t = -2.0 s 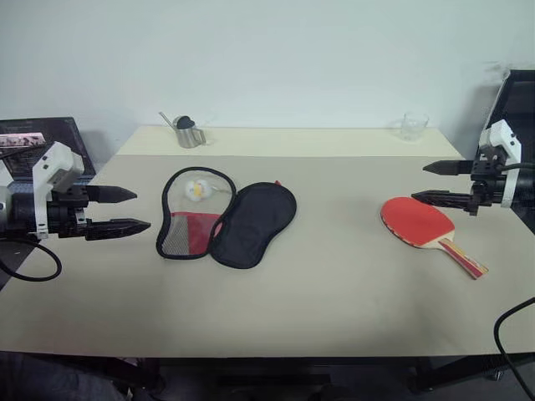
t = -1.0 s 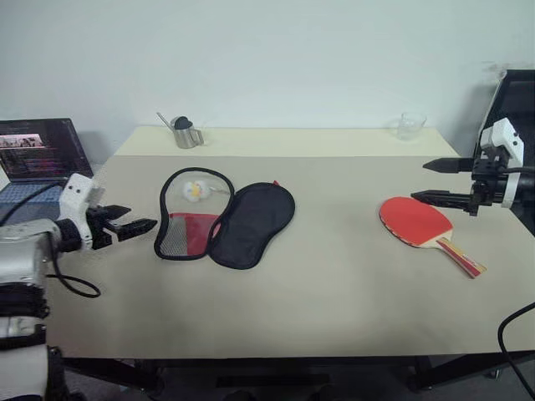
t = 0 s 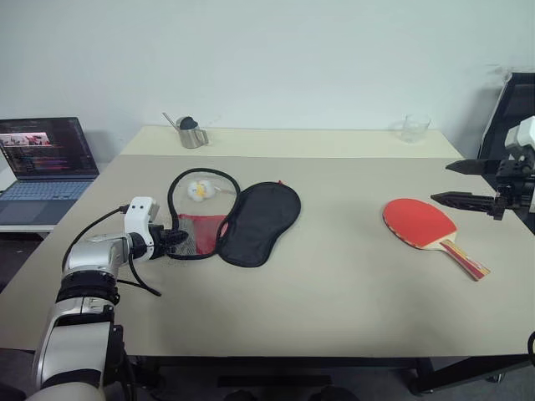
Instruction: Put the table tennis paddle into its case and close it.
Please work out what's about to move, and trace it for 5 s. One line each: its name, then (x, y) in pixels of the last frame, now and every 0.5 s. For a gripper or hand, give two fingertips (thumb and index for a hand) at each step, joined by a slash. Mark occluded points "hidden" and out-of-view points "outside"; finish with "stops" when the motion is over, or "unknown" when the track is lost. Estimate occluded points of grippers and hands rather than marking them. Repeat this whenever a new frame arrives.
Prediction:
red table tennis paddle: (427, 231) (427, 231) (427, 231) (427, 231) (427, 231) (427, 231) (427, 231) (427, 231) (427, 231) (425, 229) (431, 209)
red and black paddle case: (232, 218) (244, 214) (264, 210) (292, 208) (296, 208) (289, 209) stops
white and yellow plush keychain: (201, 190) (208, 186) (224, 184) (253, 182) (256, 182) (250, 181) stops
left gripper: (181, 237)/(188, 235) (196, 237)/(201, 234) (221, 234)/(226, 231) (247, 230)/(253, 227) (252, 230)/(259, 228) (208, 216)/(231, 228) (230, 204)/(241, 230) (236, 207)/(248, 234) (237, 210)/(250, 236) (239, 210)/(252, 236) (243, 211)/(256, 237)
right gripper: (445, 167)/(430, 196) (441, 169)/(426, 198) (436, 180)/(421, 209) (432, 181)/(417, 209) (430, 183)/(415, 211) (460, 185)/(435, 207) (466, 222)/(440, 235) (470, 239)/(442, 249) (462, 241)/(436, 252) (447, 244)/(437, 251) (451, 221)/(444, 226)
human hand: outside outside outside outside outside outside outside outside (22, 343)/(12, 355) (9, 338)/(3, 349) outside

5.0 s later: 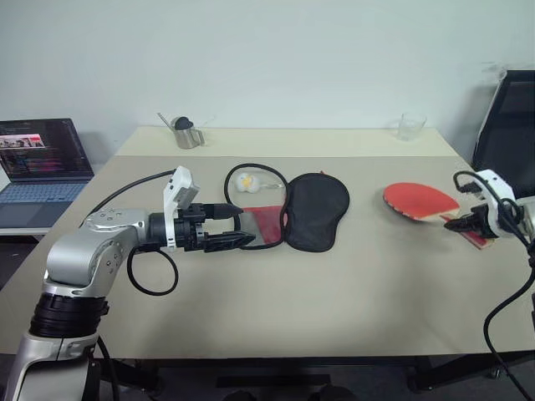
red table tennis paddle: (431, 209) (380, 183) (313, 167) (322, 166) (323, 171) (312, 182) (311, 193) (313, 192) (315, 192) (315, 194) (315, 197)
left gripper: (243, 211)/(256, 237) (246, 211)/(259, 238) (247, 212)/(261, 239) (247, 216)/(260, 242) (247, 216)/(261, 242) (248, 218)/(261, 244) stops
right gripper: (451, 221)/(444, 226) (397, 198)/(390, 203) (327, 184)/(320, 190) (329, 180)/(322, 183) (329, 183)/(320, 186) (318, 192)/(309, 194) (316, 202)/(307, 205) (318, 201)/(309, 204) (318, 201)/(309, 204) (317, 203)/(307, 206) (315, 209)/(304, 211)

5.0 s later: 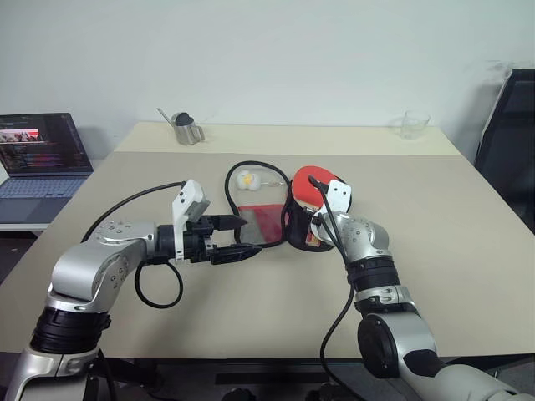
red and black paddle case: (289, 209) (289, 209) (289, 209) (289, 209) (289, 209) (289, 209) (288, 207) (293, 203) (300, 201) (306, 201) (313, 203)
left gripper: (248, 222)/(262, 248) (247, 223)/(261, 251) (241, 219)/(255, 245) (196, 211)/(217, 229) (211, 213)/(230, 223) (227, 215)/(243, 217) (243, 216)/(253, 211) (247, 213)/(253, 208) (263, 209)/(271, 206) (277, 209)/(285, 206) (297, 193)/(309, 194)
right gripper: (315, 209)/(304, 211) (322, 212)/(294, 217) (322, 203)/(299, 209) (339, 185)/(321, 185) (338, 187)/(321, 187) (337, 190)/(320, 189) (336, 192)/(320, 190) (354, 186)/(329, 187) (377, 173)/(350, 174) (393, 164)/(364, 167) (402, 157)/(373, 161)

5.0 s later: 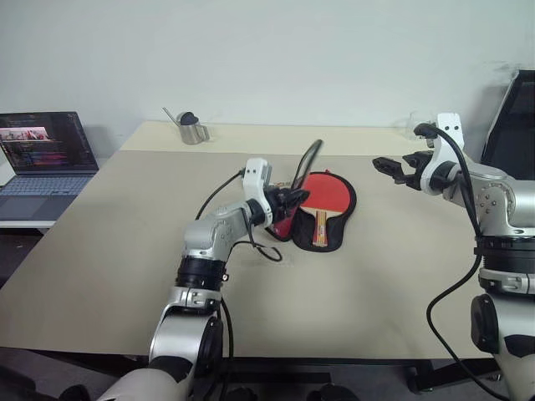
left gripper: (297, 193)/(309, 194) (339, 184)/(357, 184) (282, 193)/(290, 206) (242, 210)/(251, 224) (241, 211)/(250, 226) (240, 212)/(249, 226) (242, 211)/(251, 226) (244, 210)/(253, 224) (249, 211)/(258, 226) stops
right gripper: (402, 157)/(373, 161) (412, 145)/(381, 150) (386, 181)/(358, 181) (351, 217)/(329, 217) (343, 221)/(324, 221) (331, 225)/(312, 226) (331, 225)/(313, 226) (340, 223)/(322, 223) (345, 224)/(325, 223) stops

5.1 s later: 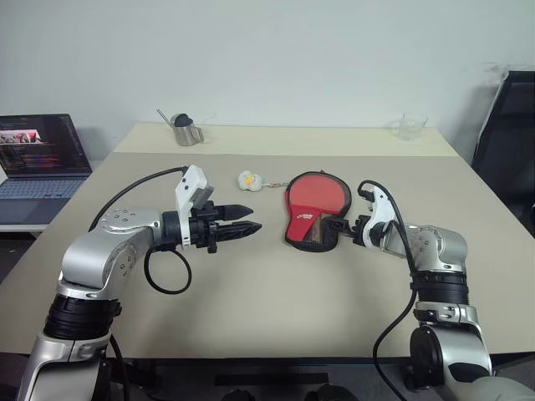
red table tennis paddle: (317, 200) (317, 200) (317, 200) (317, 200) (317, 200) (317, 203) (319, 214) (320, 225) (311, 249) (305, 257) (303, 257)
red and black paddle case: (318, 211) (318, 211) (318, 211) (318, 209) (318, 208) (318, 210) (318, 223) (318, 236) (309, 263) (303, 273) (302, 271)
white and yellow plush keychain: (250, 181) (250, 181) (250, 181) (250, 181) (250, 181) (251, 181) (257, 182) (263, 183) (271, 196) (273, 203) (273, 204)
right gripper: (346, 225)/(326, 223) (342, 225)/(324, 223) (338, 226)/(322, 224) (336, 225)/(324, 223) (335, 224)/(326, 221) (333, 226)/(327, 223) (329, 239)/(324, 240) (325, 252)/(321, 256) (308, 285)/(304, 291) (303, 292)/(299, 299) (316, 280)/(310, 288)

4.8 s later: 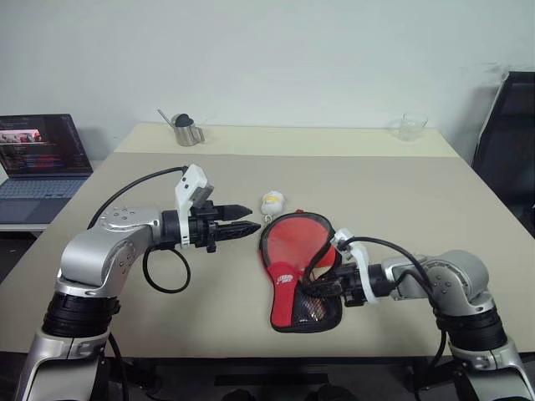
red table tennis paddle: (303, 256) (303, 257) (303, 257) (303, 257) (303, 257) (304, 258) (305, 262) (307, 266) (308, 271) stops
red and black paddle case: (302, 271) (303, 271) (303, 272) (303, 272) (303, 272) (305, 270) (307, 274) (308, 280) (308, 286) stops
left gripper: (252, 211)/(261, 226) (254, 213)/(262, 227) (255, 214)/(263, 228) (256, 214)/(264, 228) (256, 214)/(264, 228) (256, 214)/(264, 228) (254, 211)/(263, 225) (253, 206)/(261, 221) (251, 202)/(259, 217) (250, 190)/(261, 200) (255, 191)/(267, 196)
right gripper: (308, 284)/(303, 290) (327, 275)/(319, 285) (345, 266)/(334, 281) (336, 277)/(325, 290) (328, 291)/(322, 298) (329, 295)/(323, 300) (344, 296)/(337, 307) (363, 297)/(355, 315) (382, 298)/(372, 323) (356, 249)/(340, 269) (319, 241)/(299, 259)

